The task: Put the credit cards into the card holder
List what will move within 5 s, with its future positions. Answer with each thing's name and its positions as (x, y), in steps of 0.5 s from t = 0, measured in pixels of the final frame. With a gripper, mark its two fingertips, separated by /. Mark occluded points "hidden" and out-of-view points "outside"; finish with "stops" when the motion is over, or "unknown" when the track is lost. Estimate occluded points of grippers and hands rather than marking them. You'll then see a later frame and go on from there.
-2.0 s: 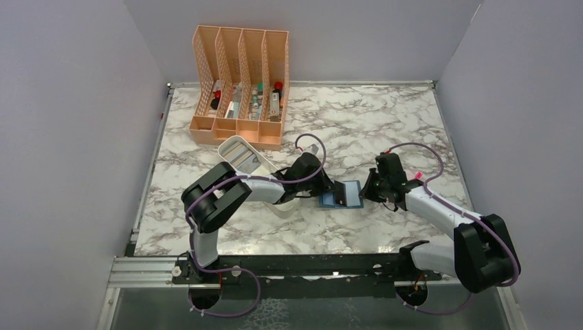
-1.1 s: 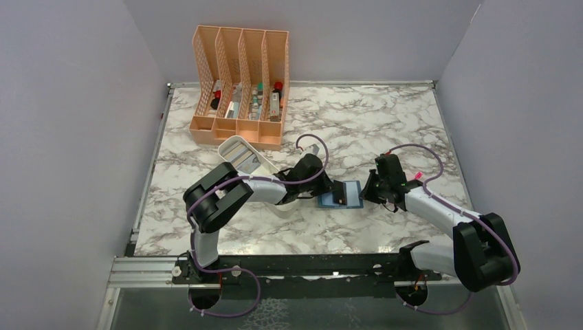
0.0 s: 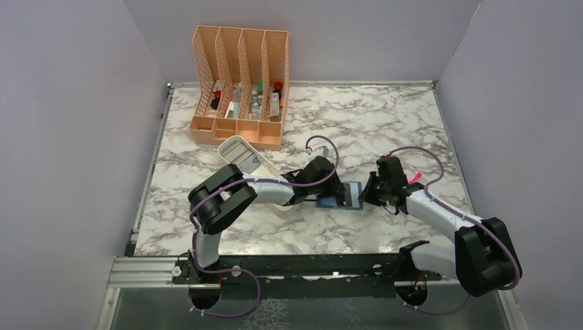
robot's left gripper: (338, 190)/(344, 189) (343, 191)/(349, 190) (344, 189)/(351, 189) (344, 189)/(351, 189) (347, 188)/(354, 189) (347, 188)/(355, 189) (338, 183)/(348, 186) (282, 154)/(295, 161) (241, 148)/(257, 158) (236, 152)/(252, 163) (235, 157)/(247, 167)
robot's right gripper: (360, 197)/(361, 198) (358, 197)/(360, 198) (359, 197)/(360, 198) (364, 191)/(366, 192) (363, 192)/(365, 192) (363, 191)/(365, 192) (360, 188)/(362, 189) (352, 185)/(355, 186) (350, 177)/(354, 177) stops

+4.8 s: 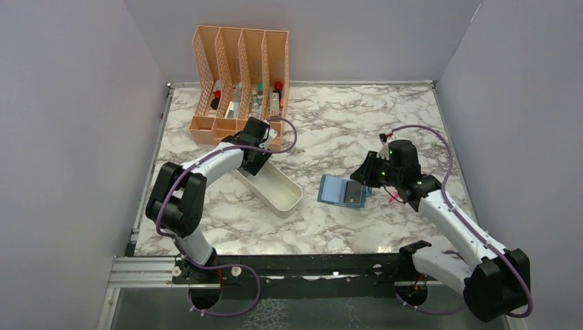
silver credit card: hidden hidden hidden hidden hidden (244, 166) (244, 164) (282, 153) (315, 155) (329, 165) (333, 175)
robot's left gripper: (236, 156)/(250, 168) (237, 157)/(245, 164) (238, 158)/(243, 161) (238, 157)/(242, 160) (241, 159)/(243, 160) (246, 159)/(246, 159) (246, 152)/(246, 152) (283, 142)/(283, 142) (312, 154)/(312, 154) (323, 162)/(324, 162) (313, 154)/(318, 154)
robot's right gripper: (351, 176)/(355, 176) (352, 176)/(355, 177) (352, 176)/(355, 177) (352, 176)/(355, 177) (352, 176)/(355, 177) (351, 177)/(355, 177) (349, 178)/(353, 178) (334, 174)/(337, 174) (331, 164)/(331, 165) (331, 164)/(331, 164) (335, 173)/(335, 173)

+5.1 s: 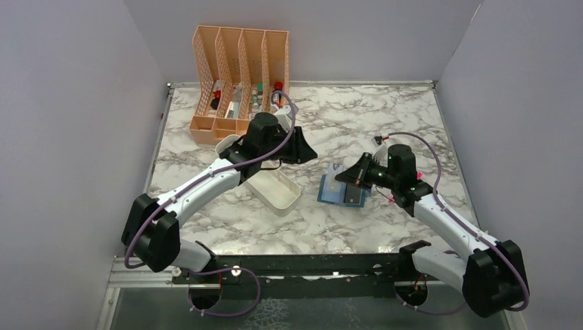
silver credit card: (334, 177) (349, 182) (353, 188) (350, 188) (349, 189) (348, 191) (347, 192) (348, 195) stops
robot's left gripper: (311, 154)/(317, 155) (328, 175)/(330, 176) (325, 185)/(325, 185) (324, 186)/(324, 186) (325, 186)/(325, 186) (325, 187)/(325, 187) (325, 187)/(325, 187) (326, 188)/(326, 188) stops
robot's right gripper: (337, 177)/(337, 177) (350, 182)/(350, 182) (355, 187)/(355, 187) (352, 188)/(352, 188) (351, 188)/(351, 188) (351, 190)/(351, 190) (349, 191)/(349, 191) (350, 191)/(350, 191) (350, 196)/(351, 196) (349, 195)/(350, 195) (349, 190)/(352, 193)

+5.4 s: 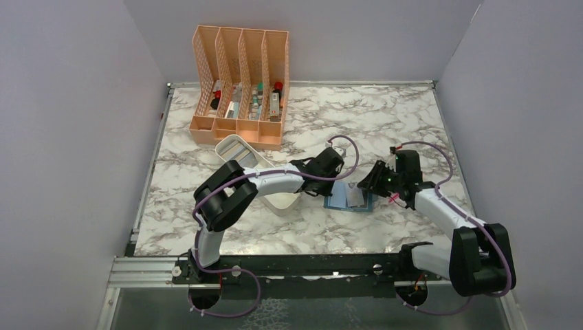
silver credit card: (355, 195) (355, 196) (353, 198) (352, 197) (353, 200) (350, 200) (346, 201) stops
robot's left gripper: (330, 192)/(330, 192) (330, 194)/(331, 194) (331, 194)/(331, 194) (331, 194)/(331, 194) (333, 196)/(333, 196) (333, 197)/(334, 197) (335, 199)/(336, 200) (327, 198)/(332, 200) (334, 196)/(344, 199) stops
robot's right gripper: (358, 185)/(364, 188) (358, 190)/(364, 192) (355, 194)/(359, 197) (352, 193)/(356, 196) (355, 191)/(361, 195) (350, 193)/(357, 198) (350, 197)/(352, 199) (351, 195)/(355, 198) (360, 193)/(363, 195) (361, 194)/(363, 195) (358, 198)/(359, 199)

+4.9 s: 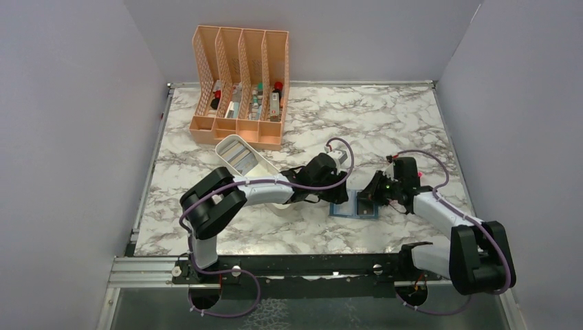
robot's left gripper: (338, 195)/(348, 199) (339, 194)/(349, 198) (340, 196)/(350, 199) (343, 195)/(352, 199) (344, 196)/(354, 199) (338, 197)/(349, 200) (340, 197)/(351, 200) (342, 198)/(353, 201) (346, 194)/(357, 197) (352, 193)/(362, 196) (356, 189)/(366, 193)

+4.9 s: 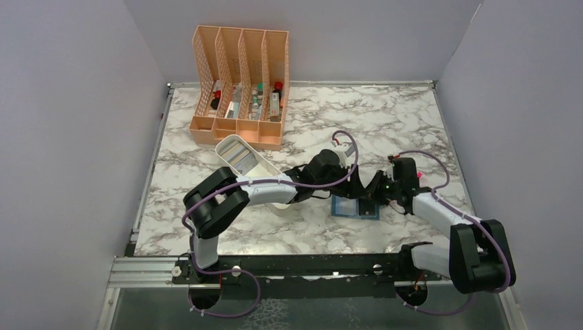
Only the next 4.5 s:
robot's left gripper: (355, 189)/(366, 193) (345, 190)/(358, 193) (338, 192)/(351, 196) (341, 193)/(354, 197) (340, 196)/(353, 199) (339, 196)/(352, 199) (340, 196)/(354, 199) (345, 197)/(359, 200) (349, 196)/(363, 200) (352, 192)/(367, 197)

